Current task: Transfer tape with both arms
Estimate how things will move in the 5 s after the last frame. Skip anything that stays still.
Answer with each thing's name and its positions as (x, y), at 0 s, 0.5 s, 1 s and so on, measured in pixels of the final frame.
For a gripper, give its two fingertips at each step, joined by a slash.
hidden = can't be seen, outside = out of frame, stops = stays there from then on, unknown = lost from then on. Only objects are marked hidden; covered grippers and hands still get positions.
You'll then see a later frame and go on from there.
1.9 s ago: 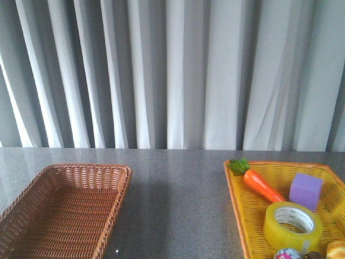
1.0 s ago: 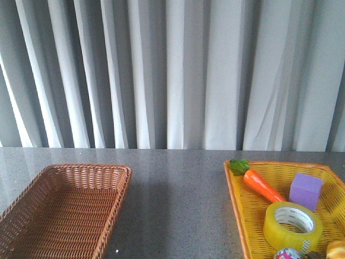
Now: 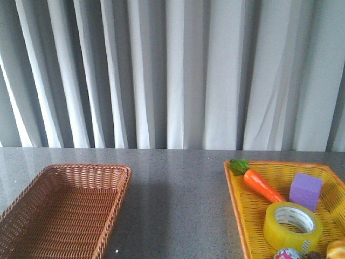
yellow tape roll: (293, 227) (293, 227) (293, 227) (293, 227) (293, 227) (293, 227) (292, 226) (280, 191) (229, 153) (197, 204) (180, 232)
robot's right gripper: outside outside outside outside (315, 200)/outside (302, 222)/(332, 222) (302, 226)/(319, 226) (309, 214)/(318, 214) (218, 146)/(226, 144) (192, 214)/(198, 210) (191, 226)/(198, 222)

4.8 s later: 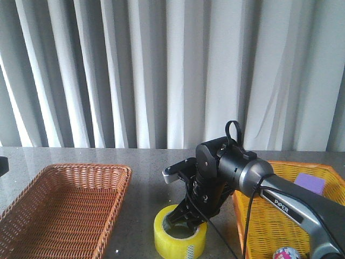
yellow tape roll: (180, 232) (180, 232) (179, 232) (179, 232) (179, 232) (179, 232) (179, 232) (179, 232) (178, 232) (173, 212) (153, 157)
robot's left gripper: outside outside outside/(5, 172) outside/(26, 169) (61, 138)/(89, 140) (145, 175)/(168, 182) (146, 211)/(167, 219) (149, 217)/(170, 225) (157, 224)/(171, 227) (161, 217)/(169, 219) (124, 115)/(132, 119)
robot's right gripper: (192, 226)/(198, 222) (182, 213)/(195, 207) (218, 139)/(243, 130) outside outside stops

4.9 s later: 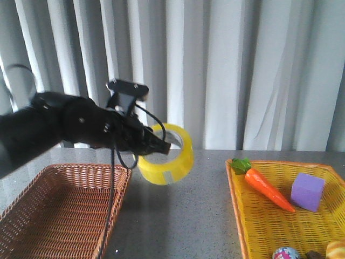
yellow tape roll: (165, 154) (118, 166) (72, 177) (71, 199) (71, 208) (72, 210) stops
robot's left gripper: (144, 139)/(152, 141) (35, 92)/(47, 94) (52, 167)/(61, 169) (54, 199)/(63, 200) (51, 203)/(62, 203) (43, 193)/(65, 193) (65, 74)/(76, 72) (57, 58)/(57, 58) (57, 62)/(57, 62) outside outside

